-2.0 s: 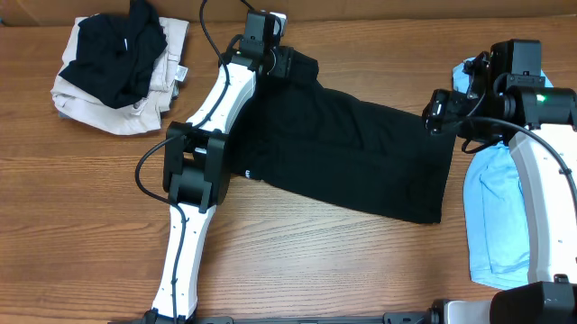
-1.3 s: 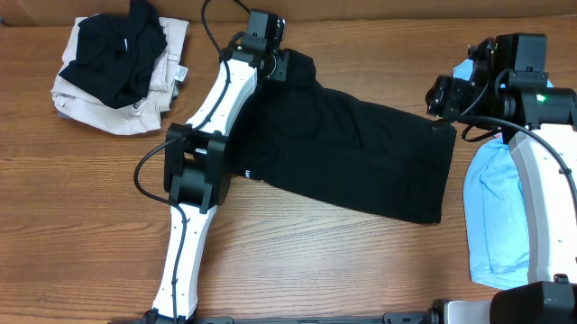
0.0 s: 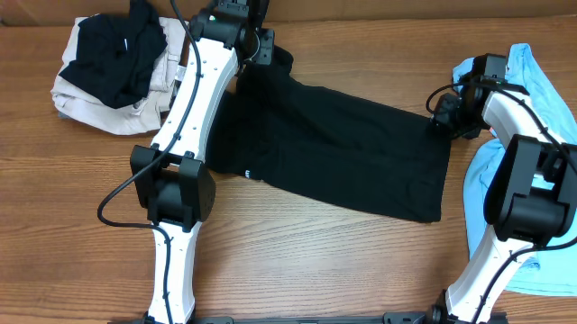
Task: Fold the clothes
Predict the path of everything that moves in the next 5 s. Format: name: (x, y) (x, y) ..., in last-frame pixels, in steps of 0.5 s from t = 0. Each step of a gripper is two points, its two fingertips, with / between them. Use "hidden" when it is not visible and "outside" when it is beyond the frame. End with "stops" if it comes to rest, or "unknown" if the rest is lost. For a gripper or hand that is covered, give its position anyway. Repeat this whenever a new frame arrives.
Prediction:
black garment with white logo: (325, 145) (325, 145) (325, 149) (324, 157) (318, 159) (314, 159) (312, 158) (325, 157) (335, 156) (330, 155) (321, 153)
robot's left gripper: (256, 51)/(256, 51) (255, 55)/(255, 55) (250, 64)/(250, 64) (230, 109)/(230, 109) (221, 149)/(230, 150) (185, 133)/(228, 135) (174, 62)/(224, 58) (161, 53)/(215, 48) (156, 52)/(210, 48) stops
robot's right gripper: (433, 118)/(452, 127) (443, 121)/(443, 121) (456, 120)/(456, 120) (455, 136)/(455, 136) (429, 178)/(443, 188) (423, 174)/(450, 190) (421, 184)/(437, 194) (442, 173)/(443, 173) (461, 162)/(461, 162) (368, 138)/(369, 138) (325, 148)/(346, 152)

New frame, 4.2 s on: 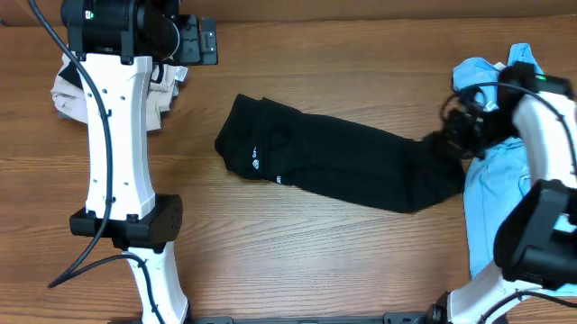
black garment with white logo: (335, 156) (326, 154) (317, 153) (308, 151) (308, 151) (304, 151) (299, 151) (305, 154) stops
robot's left gripper: (155, 52)/(210, 48) (156, 54)/(211, 50) (156, 54)/(211, 50) (156, 54)/(211, 50) (156, 54)/(211, 51) (156, 54)/(211, 50) (156, 54)/(211, 50) (156, 54)/(211, 50) (156, 54)/(211, 51) (162, 67)/(214, 68) (204, 96)/(242, 109)
robot's right gripper: (430, 151)/(430, 151) (341, 138)/(347, 139) (354, 146)/(378, 153) (392, 155)/(414, 161) (383, 149)/(399, 152) (383, 155)/(383, 155) (316, 169)/(317, 169) (310, 166)/(336, 162) (323, 133)/(345, 132) (316, 148)/(342, 147) (332, 152)/(356, 153)

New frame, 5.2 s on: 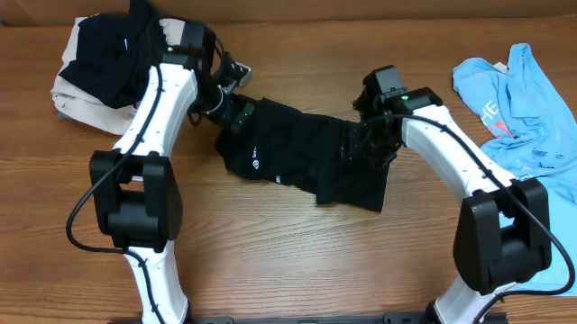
black garment with white logo: (307, 154) (307, 154) (309, 155) (307, 153) (289, 146) (271, 139) (283, 146) (292, 151) stops
robot's left gripper: (218, 111)/(251, 126) (218, 132)/(249, 146) (235, 138)/(258, 147) (253, 147)/(253, 147) (236, 101)/(236, 101) (242, 101)/(242, 101) (281, 115)/(282, 116) (318, 135)/(335, 148) (331, 76)/(369, 99) (237, 41)/(290, 47) (198, 46)/(252, 48)
robot's right gripper: (340, 155)/(364, 157) (354, 151)/(378, 155) (356, 150)/(380, 155) (359, 151)/(377, 155) (350, 156)/(350, 156) (325, 149)/(325, 149) (347, 125)/(347, 125) (467, 58)/(467, 58) (471, 75)/(472, 78) (339, 110)/(362, 114) (298, 145)/(318, 145)

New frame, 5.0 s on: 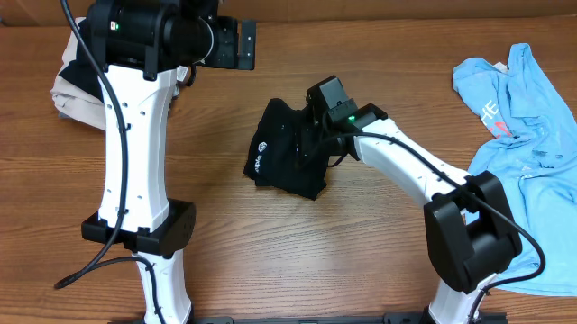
black garment with white logo: (292, 150) (295, 148) (302, 149) (302, 149) (302, 150) (301, 152) (289, 146) (280, 139) (278, 135) (274, 133) (273, 131)
robot's left gripper: (198, 46)/(253, 48) (195, 46)/(250, 48) (199, 57)/(252, 59) (211, 62)/(262, 66) (272, 138)/(313, 148) (267, 169)/(303, 181) (229, 141)/(265, 159) (272, 122)/(307, 144) (273, 143)/(301, 169) (268, 143)/(294, 170) (271, 150)/(276, 156)
robot's right gripper: (298, 144)/(319, 144) (337, 147)/(337, 147) (361, 171)/(363, 171) (381, 132)/(405, 142) (405, 119)/(434, 134) (405, 119)/(434, 133) stops

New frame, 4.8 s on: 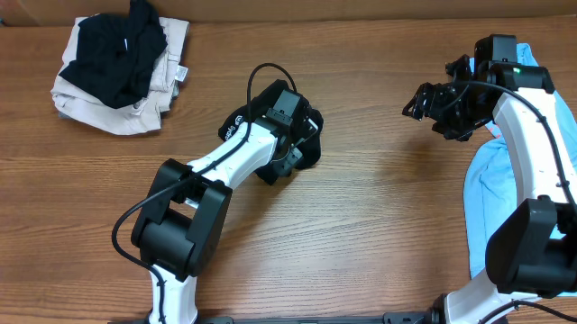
black garment with white logo: (273, 131) (271, 130) (258, 78) (197, 41) (116, 34) (115, 39) (113, 45) (116, 45) (119, 44) (123, 50) (121, 48)
robot's left gripper: (270, 146)/(285, 162) (269, 152)/(273, 156) (257, 114)/(262, 118) (183, 25)/(190, 27) (51, 19)/(59, 18) (80, 44)/(86, 43) (128, 33)/(172, 33) (122, 4)/(170, 7) outside (112, 48)/(151, 43) (89, 18)/(135, 13)
robot's right gripper: (405, 115)/(434, 128) (405, 115)/(434, 128) (405, 115)/(434, 129) (405, 115)/(434, 129) (405, 116)/(434, 129) (408, 119)/(438, 133) (409, 120)/(439, 133) (409, 119)/(439, 133) (409, 119)/(439, 133) (409, 119)/(440, 133) (409, 106)/(447, 122)

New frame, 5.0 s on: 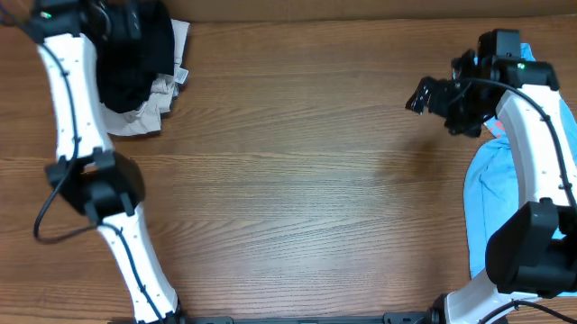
robot's left gripper: (89, 18)/(135, 13) outside outside (31, 43)/(102, 36) (33, 46)/(103, 38) (33, 46)/(104, 38) (33, 46)/(103, 38) (33, 46)/(104, 38) (33, 46)/(104, 38) (32, 47)/(103, 40) (89, 84)/(155, 88)
robot's right gripper: (409, 106)/(447, 122) (458, 54)/(510, 70) (488, 66)/(550, 80) (473, 32)/(536, 38) (415, 147)/(463, 142) (396, 184)/(438, 177) (396, 189)/(438, 184) (400, 187)/(443, 181) stops

